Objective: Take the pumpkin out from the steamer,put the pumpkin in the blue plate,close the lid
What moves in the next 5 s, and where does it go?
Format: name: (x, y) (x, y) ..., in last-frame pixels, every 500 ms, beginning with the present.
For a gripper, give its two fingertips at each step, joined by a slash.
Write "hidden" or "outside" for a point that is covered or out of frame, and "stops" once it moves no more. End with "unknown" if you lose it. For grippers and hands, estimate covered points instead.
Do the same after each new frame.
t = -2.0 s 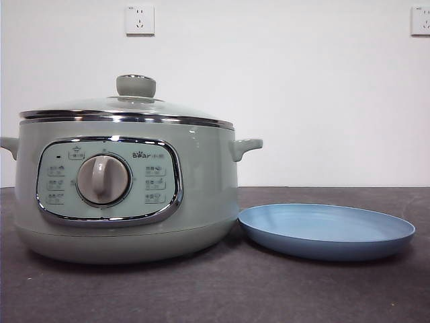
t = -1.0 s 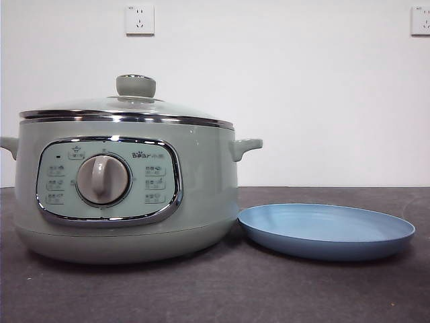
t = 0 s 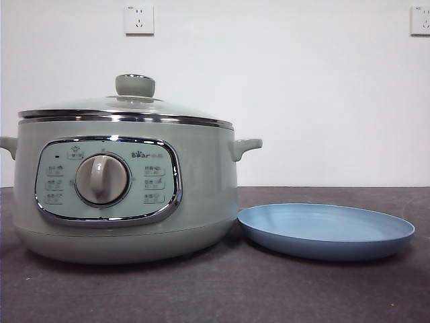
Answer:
glass steamer lid with knob: (128, 106) (128, 106) (128, 106) (128, 106) (128, 106) (128, 106) (128, 106) (128, 106) (128, 106) (125, 98) (102, 44)
left gripper: outside outside outside outside outside (64, 6)/(102, 0) (109, 58)/(153, 39) (115, 92)/(159, 87) (118, 94)/(157, 95) (118, 84)/(153, 85) (103, 40)/(141, 40)

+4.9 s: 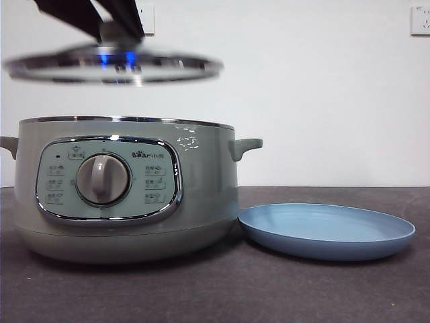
glass steamer lid with knob: (114, 60) (76, 8) hidden hidden hidden hidden hidden hidden hidden hidden hidden
small orange pumpkin: hidden hidden hidden hidden hidden hidden (268, 35) (304, 113) (321, 178) (327, 209) (340, 213)
right gripper: outside outside (139, 35)/(192, 61) (115, 106)/(170, 112) (110, 169)/(165, 168) (129, 164)/(178, 164) (237, 31)/(294, 35) (272, 113)/(329, 111) (288, 180)/(344, 175) (295, 212)/(349, 205) (300, 217)/(360, 210)

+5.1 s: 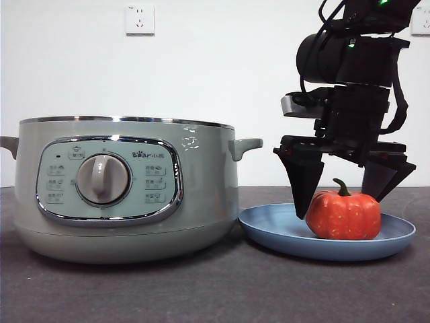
glass steamer lid with knob: hidden (60, 13) (121, 99) (129, 108) stops
left gripper: outside outside (117, 84)/(151, 85) (123, 96)/(158, 97) outside outside outside outside outside outside outside
right gripper: (300, 218)/(363, 211) (303, 98)/(364, 107) (327, 22)/(388, 40) (327, 22)/(388, 40) outside outside (365, 12)/(369, 18) (364, 23)/(367, 29) stops

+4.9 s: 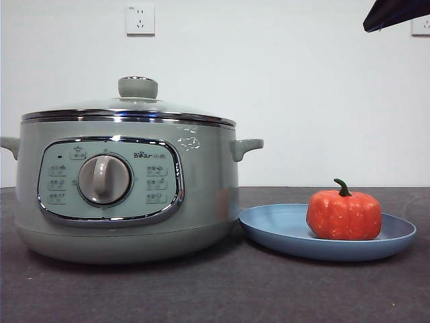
right gripper: (363, 24)/(367, 31) (363, 24)/(367, 31) (364, 24)/(368, 31) (365, 24)/(368, 31) (373, 25)/(377, 32) outside outside outside outside outside outside

